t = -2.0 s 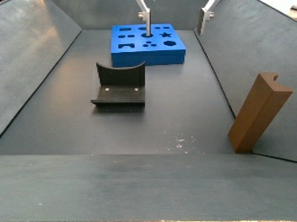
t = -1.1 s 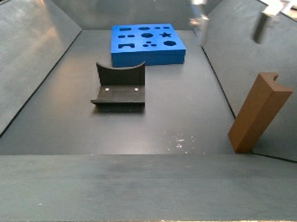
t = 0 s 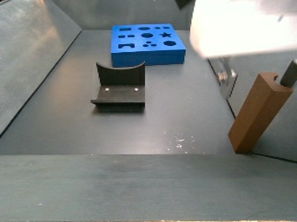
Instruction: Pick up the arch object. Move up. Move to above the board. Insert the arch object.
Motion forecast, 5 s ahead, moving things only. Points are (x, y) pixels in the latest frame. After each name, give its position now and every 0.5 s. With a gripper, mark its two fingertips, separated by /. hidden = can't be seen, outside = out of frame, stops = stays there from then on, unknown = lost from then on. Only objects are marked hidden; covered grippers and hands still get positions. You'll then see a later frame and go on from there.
brown arch block: (258, 114) (253, 113) (252, 113) (252, 110) (255, 103) (272, 91) (282, 68) (263, 32) (229, 7) (202, 1) (180, 0)
gripper: (228, 96)/(281, 90) (235, 102)/(266, 98) (242, 102)/(264, 100) (239, 99)/(262, 97) (244, 91)/(267, 89) (262, 69)/(288, 68) outside (256, 6)/(284, 6) outside outside outside

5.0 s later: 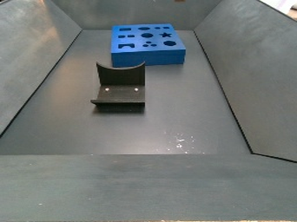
brown arch block: (180, 0) hidden hidden hidden (149, 0) (143, 0) (135, 0) (132, 0) (130, 1) (126, 3) (123, 8)

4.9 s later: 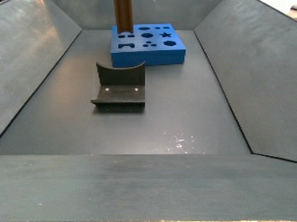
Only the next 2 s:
brown arch block: (123, 6) (123, 13) (125, 19) (125, 25) (127, 32)
gripper: outside outside/(120, 2) (124, 1)/(124, 5) (123, 7)/(123, 11) (127, 21)/(127, 26)

